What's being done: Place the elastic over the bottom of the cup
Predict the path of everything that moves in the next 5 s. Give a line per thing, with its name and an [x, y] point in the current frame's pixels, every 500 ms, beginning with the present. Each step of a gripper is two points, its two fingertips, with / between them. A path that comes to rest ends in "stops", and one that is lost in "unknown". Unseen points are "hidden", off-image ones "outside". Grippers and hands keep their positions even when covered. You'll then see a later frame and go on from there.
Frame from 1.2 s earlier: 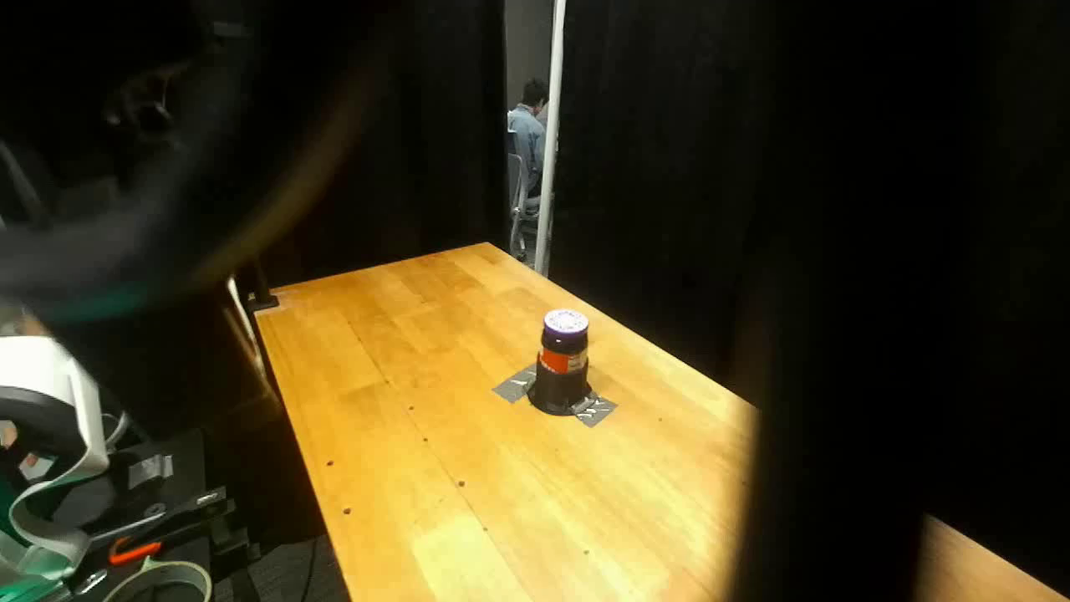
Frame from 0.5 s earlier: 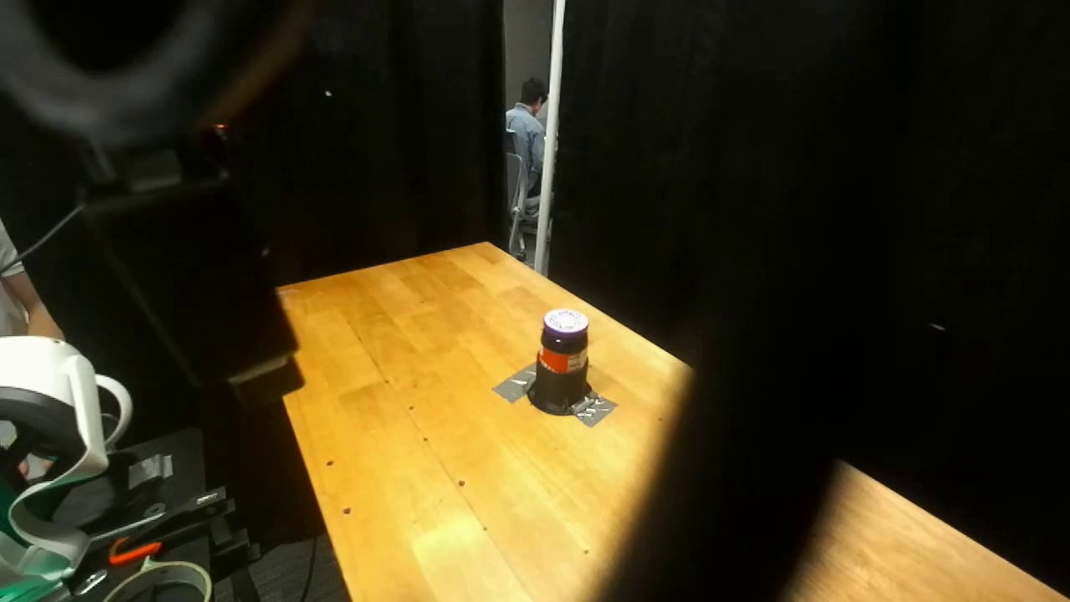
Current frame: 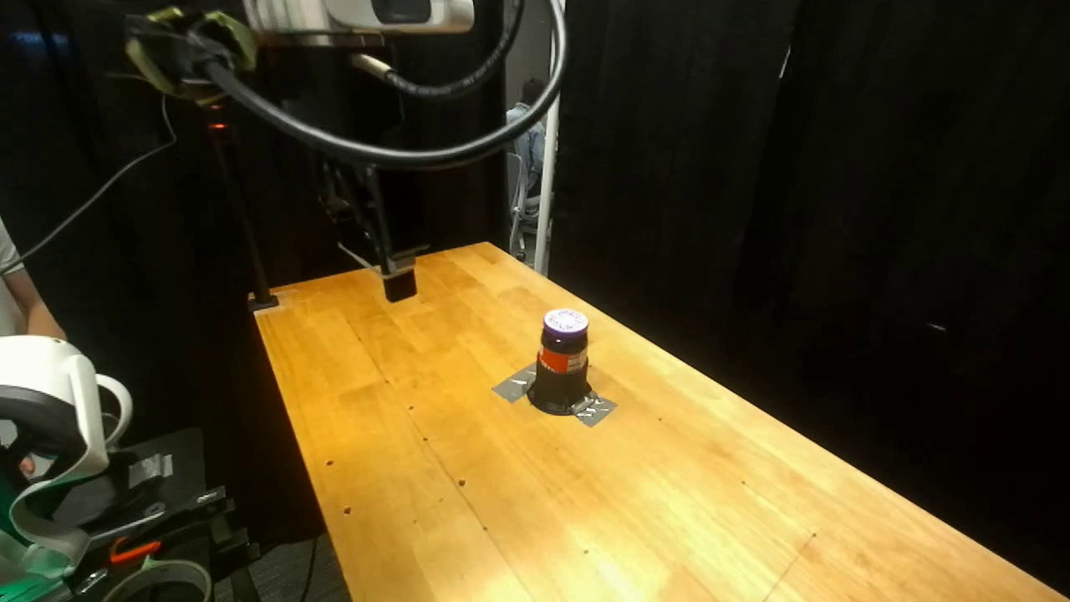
thin elastic band: [368, 264] [440, 270] [485, 269] [515, 272] [551, 290] [573, 303] [581, 319] [580, 332] [573, 338] [562, 343] [555, 348]
gripper: [402, 298]/[359, 260] [474, 292]/[428, 266] [512, 288]/[466, 266] [539, 284]/[495, 264] [577, 307]/[532, 287] [600, 318]/[555, 297] [605, 335]/[561, 313] [602, 348]/[559, 324] [597, 355]/[554, 331] [582, 361]/[541, 333] [575, 377]/[533, 345]

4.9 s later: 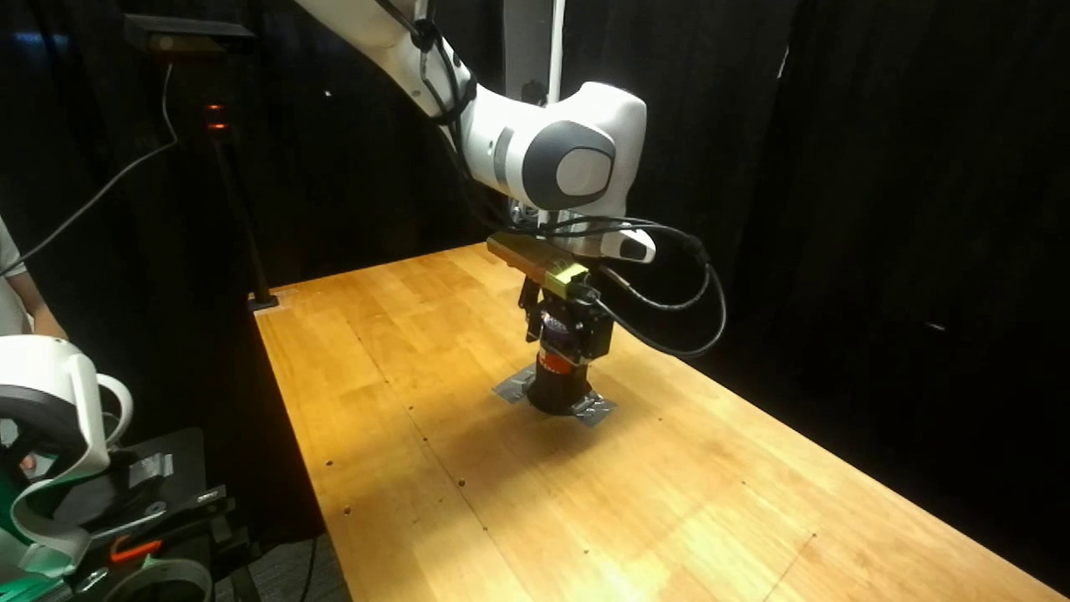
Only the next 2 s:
gripper: [575, 375]/[533, 343] [559, 378]/[533, 358] [539, 357]/[537, 355] [538, 346]/[534, 342] [557, 309]/[553, 305]

